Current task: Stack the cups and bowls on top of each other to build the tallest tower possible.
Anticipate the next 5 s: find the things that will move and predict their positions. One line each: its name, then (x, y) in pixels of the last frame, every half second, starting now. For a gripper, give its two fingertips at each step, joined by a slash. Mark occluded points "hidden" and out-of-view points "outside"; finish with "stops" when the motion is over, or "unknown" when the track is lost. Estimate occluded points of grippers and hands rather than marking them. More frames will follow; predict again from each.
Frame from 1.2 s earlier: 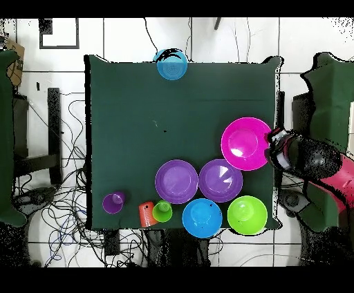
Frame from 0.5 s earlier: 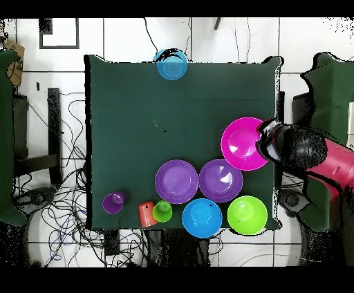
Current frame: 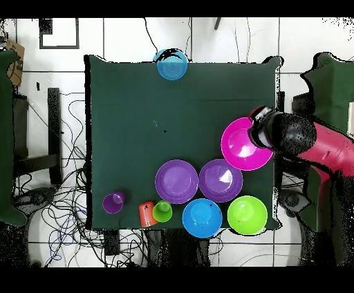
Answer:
gripper: (260, 114)/(267, 123) (244, 100)/(252, 109) (224, 88)/(232, 96) (208, 80)/(215, 89) (198, 68)/(204, 78) (191, 56)/(196, 67) (182, 48)/(186, 60) (185, 55)/(190, 66) (194, 64)/(198, 75) (190, 73)/(195, 82) (187, 76)/(192, 86)

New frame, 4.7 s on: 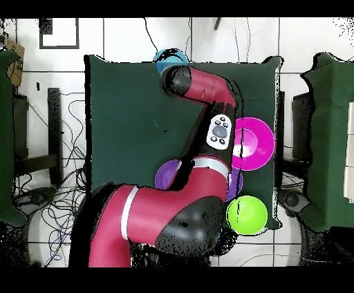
gripper: (187, 74)/(192, 84) (192, 80)/(197, 90) (225, 88)/(228, 100) (218, 83)/(222, 94) (207, 79)/(211, 90) (203, 72)/(208, 82) (197, 67)/(202, 77) (191, 66)/(196, 76) (186, 59)/(190, 68) (170, 59)/(175, 69) (166, 65)/(170, 76)

